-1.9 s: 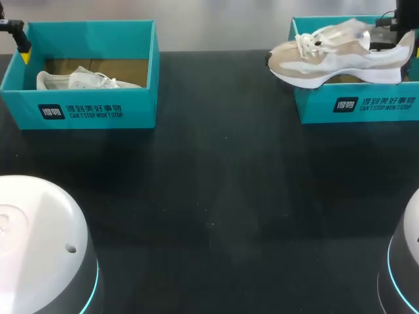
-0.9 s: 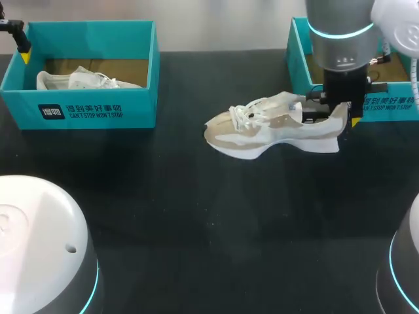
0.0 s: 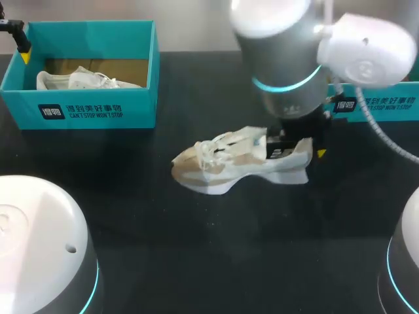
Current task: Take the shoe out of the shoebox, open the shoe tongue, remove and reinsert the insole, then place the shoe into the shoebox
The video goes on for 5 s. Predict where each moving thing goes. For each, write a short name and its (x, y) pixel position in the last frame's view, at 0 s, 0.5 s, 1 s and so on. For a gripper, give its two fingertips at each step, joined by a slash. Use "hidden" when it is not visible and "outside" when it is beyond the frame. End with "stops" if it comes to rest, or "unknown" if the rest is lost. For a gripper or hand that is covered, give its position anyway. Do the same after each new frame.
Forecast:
white and beige sneaker: (241, 162) (217, 186) (212, 204) (210, 214) (209, 208) (211, 204) (212, 206) (209, 211) stops
robot's right gripper: (309, 150)/(317, 149) (282, 171)/(289, 170) (274, 190)/(281, 189) (272, 202)/(279, 201) (269, 200)/(275, 200) (269, 202)/(275, 202) (272, 204)/(279, 204) (270, 208)/(276, 208) (262, 211)/(274, 211) (248, 202)/(285, 203) (249, 191)/(289, 191)

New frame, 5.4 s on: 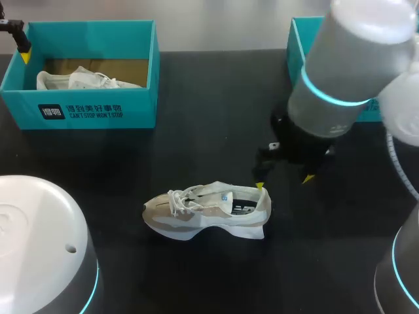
robot's right gripper: (258, 182)/(296, 176) (273, 178)/(305, 174) (284, 174)/(306, 166) (299, 183)/(312, 174) (306, 187)/(315, 161) (312, 204)/(315, 171) (323, 210)/(320, 178) (328, 214)/(324, 183) (328, 219)/(324, 187) (315, 225)/(311, 192) (310, 225)/(306, 193)

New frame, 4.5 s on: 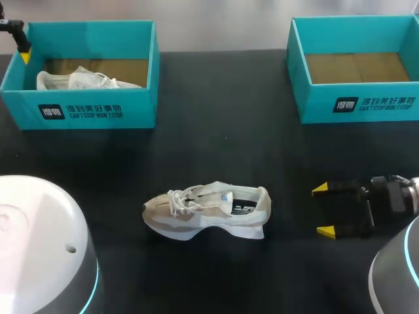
robot's right gripper: (315, 225)/(311, 192) (310, 225)/(306, 193) (285, 226)/(285, 195) (281, 228)/(283, 197) (266, 227)/(273, 197) (259, 223)/(267, 195) (252, 224)/(260, 194) (249, 225)/(256, 196) (243, 224)/(248, 195) (239, 226)/(244, 196) (239, 224)/(242, 197)

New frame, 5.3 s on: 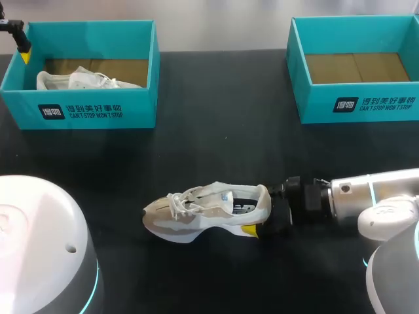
robot's left gripper: (23, 55)/outside (23, 55)/outside (23, 55)/outside (23, 55)/outside (30, 58)/outside (57, 85)/(15, 95) (65, 94)/(24, 109) (107, 115)/(76, 142) (113, 123)/(101, 157) (142, 145)/(153, 177) (152, 149)/(181, 169)

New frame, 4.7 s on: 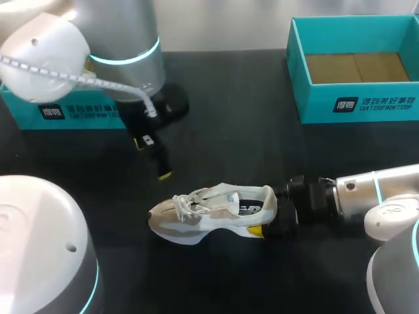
robot's left gripper: (143, 144)/(162, 172) (164, 155)/(199, 170) (177, 166)/(219, 165) (184, 182)/(224, 176) (196, 189)/(234, 187) (209, 191)/(245, 190) (207, 195)/(242, 198) (202, 197)/(227, 204) (203, 196)/(217, 200) (198, 195)/(201, 196) (176, 194)/(178, 194)

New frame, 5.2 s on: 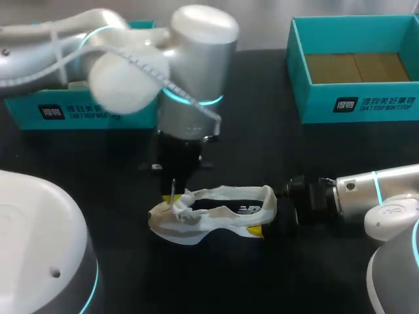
robot's left gripper: (167, 197)/(169, 197) (162, 206)/(164, 205) (150, 213)/(163, 211) (147, 203)/(162, 200) (154, 189)/(170, 187) (170, 171)/(184, 172) (199, 149)/(200, 150) (227, 151)/(228, 151) (232, 149)/(232, 150) (237, 152)/(237, 153) (232, 154)/(232, 154)

